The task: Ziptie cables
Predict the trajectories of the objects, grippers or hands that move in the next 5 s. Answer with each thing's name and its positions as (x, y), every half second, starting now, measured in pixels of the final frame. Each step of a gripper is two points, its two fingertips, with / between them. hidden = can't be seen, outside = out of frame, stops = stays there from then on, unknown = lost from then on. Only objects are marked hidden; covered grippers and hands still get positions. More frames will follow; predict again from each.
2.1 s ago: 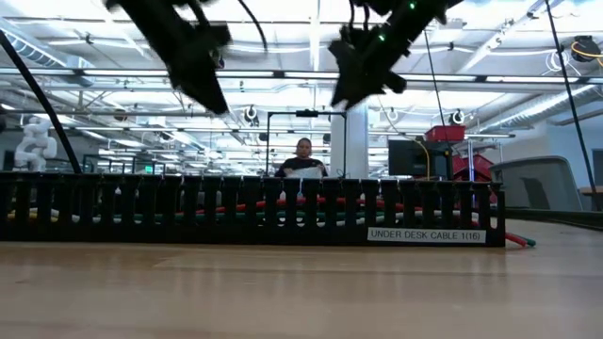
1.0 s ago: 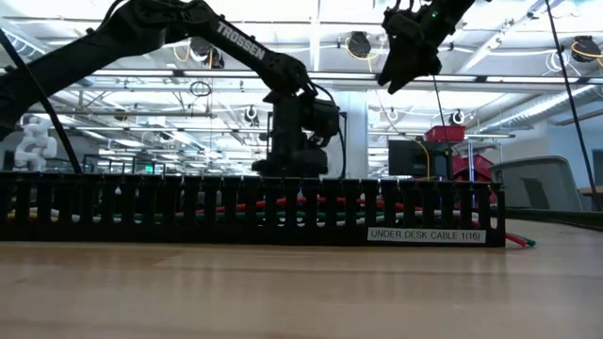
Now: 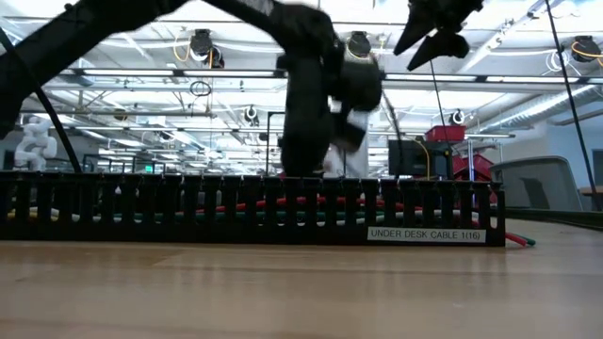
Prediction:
long black cover strip: hidden hidden hidden hidden hidden (366, 147) (354, 148) (344, 225) (344, 225) (329, 226) (336, 207)
robot's left gripper: (298, 204)/(298, 204) (309, 102)/(309, 102) (289, 72)/(289, 72) (269, 60)/(269, 60) (267, 64)/(267, 64) (241, 53)/(241, 53) (210, 75)/(210, 75) (202, 128)/(202, 128) (199, 130)/(199, 130) (202, 121)/(202, 121) (179, 119)/(179, 119)
robot's right gripper: (396, 56)/(409, 70) (466, 66)/(481, 81) (456, 178)/(464, 182) (458, 214)/(456, 212) (443, 246)/(443, 246) (488, 179)/(488, 179) (444, 69)/(444, 69) (480, 139)/(480, 140) (481, 211)/(466, 209) (474, 252)/(473, 252) (500, 223)/(500, 223)

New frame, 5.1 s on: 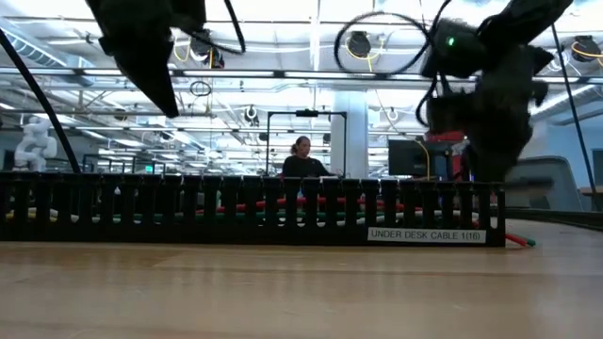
long black cover strip: (339, 202) (303, 131) (305, 151) (306, 226) (306, 226) hidden hidden hidden hidden (311, 168) (303, 166)
robot's left gripper: (174, 116)/(174, 116) (184, 102)/(184, 102) (208, 101)/(209, 97) (199, 163)/(194, 165) (194, 174)/(189, 178) (192, 175)/(189, 177) (192, 175)/(189, 177) (191, 175)/(188, 177) (193, 155)/(187, 163) (219, 155)/(211, 165) (227, 150)/(219, 159)
robot's right gripper: (487, 199)/(487, 199) (424, 98)/(424, 98) (416, 100)/(416, 100) (467, 154)/(467, 154) (469, 223)/(463, 225) (439, 207)/(435, 209) (441, 241)/(436, 240) (439, 248)/(439, 248) (440, 171)/(440, 171) (422, 140)/(422, 140) (403, 138)/(403, 138)

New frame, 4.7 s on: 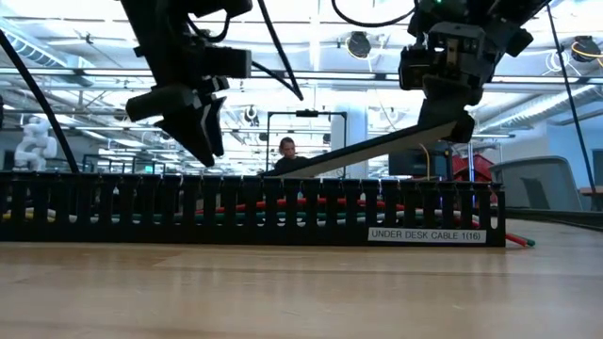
long black cover strip: (311, 168) (297, 164) hidden hidden hidden hidden hidden hidden (264, 143) hidden hidden
black slotted cable tray: (251, 209) (251, 209) (251, 209) (251, 209) (251, 209) (251, 209) (251, 209) (251, 209) (251, 209) (244, 209) (229, 209)
bundle of coloured cables: (287, 214) (287, 214) (287, 214) (287, 214) (287, 214) (287, 214) (287, 214) (287, 214) (287, 214) (281, 214) (264, 215)
robot's left gripper: (219, 155)/(210, 164) (231, 148)/(225, 159) (228, 173)/(220, 187) (228, 175)/(219, 188) (227, 175)/(219, 188) (227, 175)/(218, 188) (223, 176)/(217, 189) (177, 146)/(175, 157) (178, 67)/(189, 65) (161, 135)/(169, 133) (120, 198)/(111, 210)
robot's right gripper: (416, 140)/(416, 140) (400, 130)/(400, 130) (396, 127)/(396, 127) (448, 171)/(448, 171) (397, 209)/(396, 210) (388, 209)/(388, 211) (375, 257)/(378, 254) (385, 241)/(385, 241) (357, 114)/(357, 115) (360, 112)/(360, 112) (401, 169)/(402, 173)

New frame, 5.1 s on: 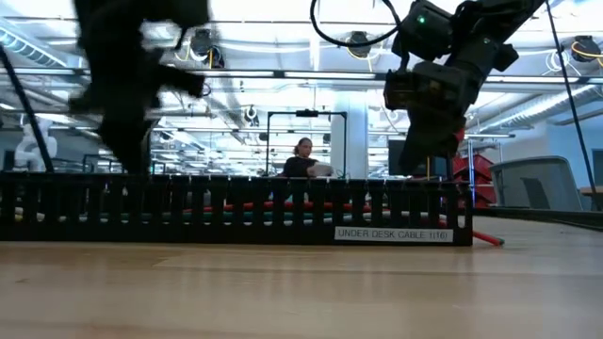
long black cover strip: hidden hidden hidden hidden hidden (252, 140) (256, 127) (258, 124) (268, 136) (286, 139) (291, 88)
robot's left gripper: (143, 175)/(138, 182) (180, 171)/(163, 171) (171, 246)/(153, 248) (201, 214)/(201, 214) (177, 159)/(177, 159) (179, 131)/(179, 131) (178, 127)/(178, 127) (184, 126)/(184, 126) (210, 103)/(209, 103) (219, 39)/(222, 38) (214, 37)/(218, 31)
robot's right gripper: (402, 167)/(404, 175) (403, 166)/(403, 176) (397, 166)/(400, 175) (403, 153)/(407, 164) (401, 116)/(410, 126) (416, 145)/(426, 168) (385, 117)/(393, 140) (374, 118)/(381, 138) (379, 128)/(379, 128) (366, 93)/(366, 94) outside

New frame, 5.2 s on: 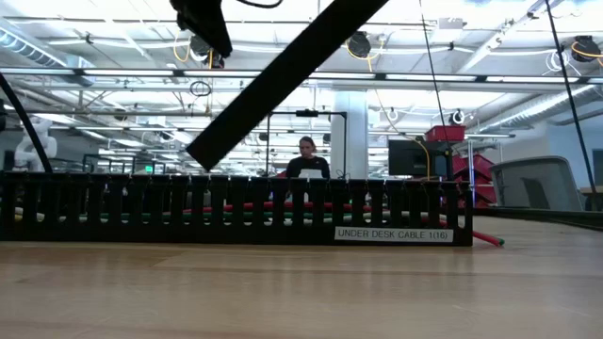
long black cover strip: (292, 68) (285, 64) (277, 55) (272, 47) (270, 41) (262, 42) (253, 54) (275, 81) (285, 87) (271, 94) (269, 90)
robot's left gripper: (227, 57)/(229, 53) (236, 62)/(237, 57) (232, 67)/(231, 65) (224, 74)/(224, 73) (228, 76)/(228, 76) (211, 79)/(211, 80) (198, 73)/(198, 75) (218, 96)/(217, 98) (223, 103)/(222, 105) (211, 109)/(210, 111) (205, 105)/(204, 107)
robot's right gripper: outside outside outside outside outside outside outside (375, 20)/(381, 44) (350, 58)/(359, 88) (361, 46)/(369, 71) (388, 63)/(395, 66)

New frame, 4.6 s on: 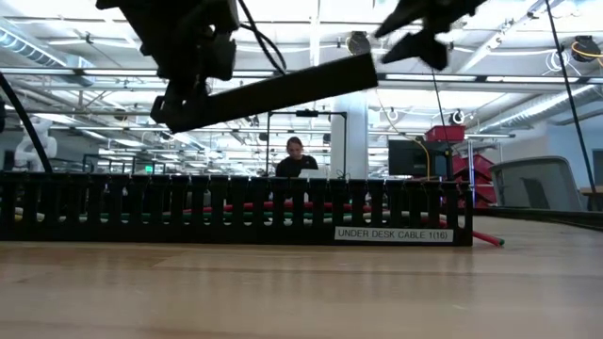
long black cover strip: (269, 95) (269, 89) (270, 87) (271, 86) (276, 88) (292, 89) (301, 68) hidden hidden hidden hidden
robot's left gripper: (206, 109)/(205, 111) (206, 104)/(206, 106) (206, 105)/(205, 106) (208, 105)/(208, 107) (219, 88)/(219, 92) (215, 37)/(217, 44) (178, 35)/(183, 32) (185, 49)/(191, 42) outside outside outside
robot's right gripper: (375, 39)/(382, 62) (374, 70)/(382, 71) (362, 59)/(373, 61) (355, 58)/(361, 59) (363, 60)/(363, 60) (375, 57)/(375, 57) (388, 19)/(388, 19) outside outside outside outside

